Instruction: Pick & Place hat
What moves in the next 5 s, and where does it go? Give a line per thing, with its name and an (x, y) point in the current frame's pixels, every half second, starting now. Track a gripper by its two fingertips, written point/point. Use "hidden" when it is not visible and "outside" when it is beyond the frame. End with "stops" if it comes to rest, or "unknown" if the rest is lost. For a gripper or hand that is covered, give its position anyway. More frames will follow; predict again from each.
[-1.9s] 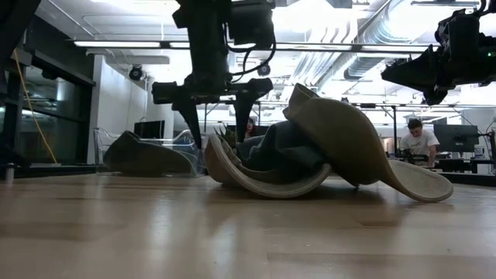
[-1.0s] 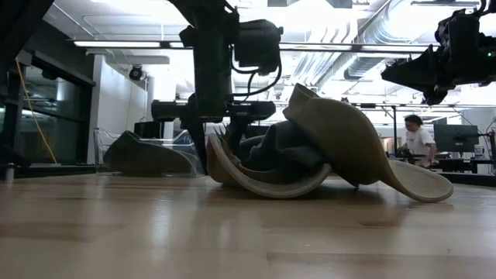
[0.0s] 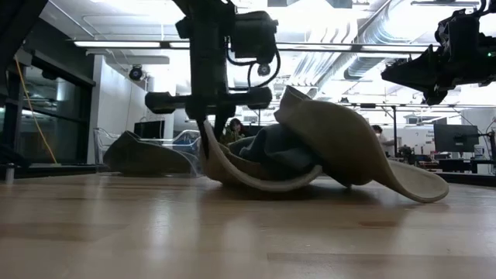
tan baseball cap: (256, 160) (236, 142) (232, 116) (209, 95) (177, 83) (174, 81) (188, 83) (234, 74) (253, 50) (266, 33) (274, 34)
blue-gray denim cap: (279, 152) (270, 147) (267, 133) (264, 138) (252, 144) (249, 144) (253, 144) (291, 131) (304, 122) (282, 141) (271, 161)
tan baseball cap: (353, 148) (332, 144) (319, 146) (331, 156) (326, 163) (323, 165) (325, 169) (350, 167) (356, 167) (345, 174) (341, 174)
robot's left gripper: (212, 159)/(212, 159) (202, 129)/(202, 129) (216, 79)/(216, 79) (216, 59)/(216, 59) (183, 63)/(183, 63) (186, 58)/(186, 58) (191, 60)/(191, 60) (232, 53)/(232, 53) (253, 17)/(253, 17) (258, 11)/(258, 11) (268, 10)/(268, 10)
robot's right gripper: (382, 75)/(382, 75) (382, 75)/(382, 75) (382, 76)/(382, 76) (382, 75)/(382, 75) (382, 75)/(382, 75) (382, 76)/(382, 76) (381, 84)/(381, 84) (382, 82)/(382, 82) (383, 79)/(382, 84) (383, 55)/(381, 67) (387, 26)/(384, 45)

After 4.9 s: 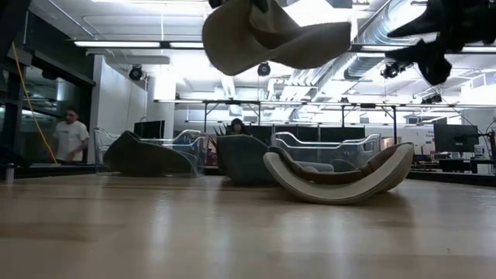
tan baseball cap: (271, 37) (285, 22) (293, 29) (294, 31) (297, 30) (299, 29) (301, 32) (304, 56) (309, 74) (319, 65) (329, 56)
robot's left gripper: (265, 13)/(265, 13) (276, 2)/(276, 2) (280, 9)/(280, 9) (282, 9)/(282, 9) (284, 7)/(284, 7) (286, 5)/(286, 5) (286, 5)/(286, 5) (285, 7)/(286, 5) (276, 18)/(288, 2) (252, 26)/(266, 13) (245, 29)/(256, 16)
robot's right gripper: (387, 37)/(385, 54) (367, 8)/(363, 28) (343, 2)/(341, 28) (329, 12)/(328, 41) (303, 16)/(300, 45) (296, 26)/(294, 51) (294, 42)/(294, 43) (295, 43)/(295, 43) (300, 50)/(300, 50) (305, 55)/(305, 55) (328, 33)/(328, 33)

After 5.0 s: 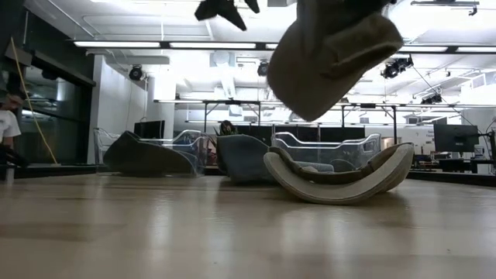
tan baseball cap: (329, 56) (327, 60) (324, 64) (313, 79) (301, 96) (303, 109) (306, 122) (313, 134) (326, 143) (330, 146) (331, 148)
robot's left gripper: (245, 29)/(256, 16) (258, 55)/(265, 44) (227, 59)/(233, 48) (192, 25)/(193, 11) (169, 23)/(168, 9) (168, 23)/(166, 8) (168, 23)/(166, 8) (167, 25)/(165, 11) (166, 27)/(165, 13) stops
robot's right gripper: (328, 33)/(328, 33) (353, 31)/(353, 31) (330, 46)/(330, 46) (306, 59)/(306, 59) (303, 82)/(303, 82) (302, 98)/(302, 98) (308, 108)/(308, 108) (305, 121)/(305, 121) (322, 136)/(322, 136) (328, 139)/(329, 140) (324, 133)/(336, 139)

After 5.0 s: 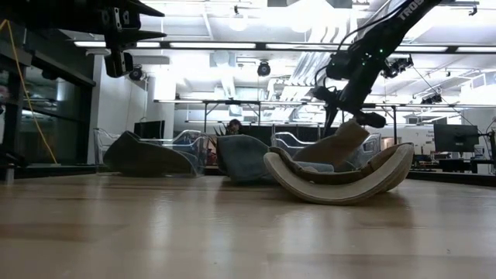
robot's left gripper: (164, 31)/(164, 16) (164, 31)/(164, 16) (164, 32)/(163, 17) (164, 30)/(163, 15) (161, 38)/(161, 23) (162, 38)/(161, 23) (161, 37)/(161, 23) (159, 39)/(159, 24) (159, 40)/(160, 25) (160, 41)/(161, 27) (161, 43)/(162, 29)
robot's right gripper: (324, 133)/(336, 139) (334, 120)/(346, 126) (329, 100)/(330, 101) (331, 119)/(331, 119) (350, 143)/(350, 143) (357, 144)/(357, 144) (359, 148)/(359, 148) (336, 121)/(336, 121) (308, 88)/(308, 88) (317, 77)/(317, 77) (351, 78)/(351, 78)

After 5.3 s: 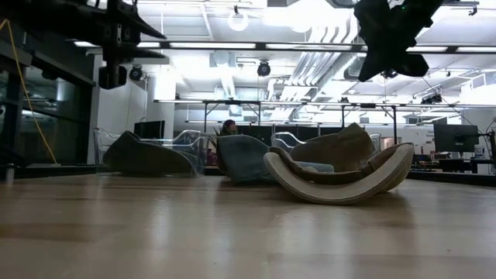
robot's left gripper: (164, 53)/(166, 39) (174, 79)/(178, 66) (181, 116)/(189, 106) (196, 132)/(204, 121) (195, 134)/(205, 121) (195, 135)/(205, 121) (195, 135)/(205, 121) (193, 133)/(204, 119) (192, 132)/(203, 117) (189, 129)/(200, 114) (188, 128)/(199, 112)
robot's right gripper: (359, 80)/(359, 80) (371, 88)/(371, 88) (393, 93)/(393, 93) (401, 86)/(401, 86) (405, 101)/(405, 101) (403, 101)/(403, 102) (427, 97)/(426, 99) (437, 79)/(417, 94) (446, 65)/(418, 87) (401, 21)/(380, 46) (406, 48)/(381, 58)

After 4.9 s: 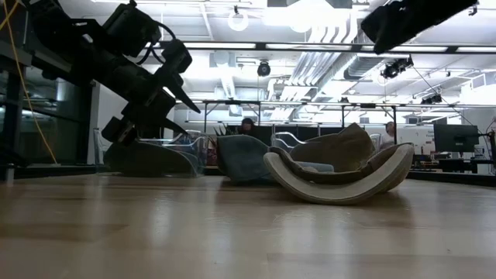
tan baseball cap: (341, 174) (341, 174) (341, 174) (341, 174) (341, 174) (341, 174) (348, 169) (354, 164) (355, 148) (347, 117) (351, 99)
robot's right gripper: (400, 38)/(377, 51) (415, 113)/(386, 111) (409, 123)/(380, 120) (417, 130)/(379, 126) (418, 145)/(374, 139) (405, 184)/(365, 174) (410, 184)/(378, 180) (397, 182)/(395, 182) (400, 163)/(399, 164) (389, 113)/(388, 114) (387, 81)/(386, 82)

